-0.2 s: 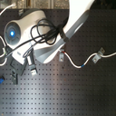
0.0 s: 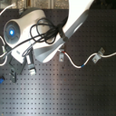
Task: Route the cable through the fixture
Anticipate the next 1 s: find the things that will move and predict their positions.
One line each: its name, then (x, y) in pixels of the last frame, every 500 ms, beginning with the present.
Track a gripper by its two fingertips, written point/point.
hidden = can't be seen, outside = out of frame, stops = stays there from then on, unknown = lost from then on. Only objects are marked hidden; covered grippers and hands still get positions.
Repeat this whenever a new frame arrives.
white cable: (69, 57) (68, 57) (70, 59)
robot gripper: (33, 45)/(32, 43) (32, 42)/(32, 39) (37, 43)/(36, 41)

